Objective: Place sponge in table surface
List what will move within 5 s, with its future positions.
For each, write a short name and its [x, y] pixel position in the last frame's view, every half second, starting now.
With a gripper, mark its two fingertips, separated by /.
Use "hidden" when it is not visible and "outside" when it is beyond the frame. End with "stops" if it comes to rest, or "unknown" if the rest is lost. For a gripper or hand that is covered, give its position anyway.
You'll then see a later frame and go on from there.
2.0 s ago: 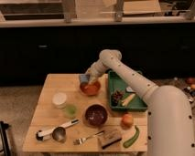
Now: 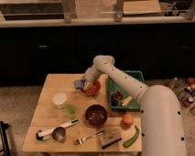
blue sponge: [80, 85] [78, 85] [78, 83] [73, 80] [67, 81] [65, 84] [64, 85] [64, 86] [65, 84] [66, 85] [67, 87]
robot's right gripper: [82, 86]/[82, 85] [81, 87]/[80, 85] [82, 87]/[80, 81] [75, 80]/[75, 79] [69, 82]/[69, 81] [67, 85]/[66, 84] [66, 86]/[65, 85] [69, 88]/[64, 84] [73, 90]/[61, 79] [73, 89]/[61, 78] [72, 89]/[60, 77]

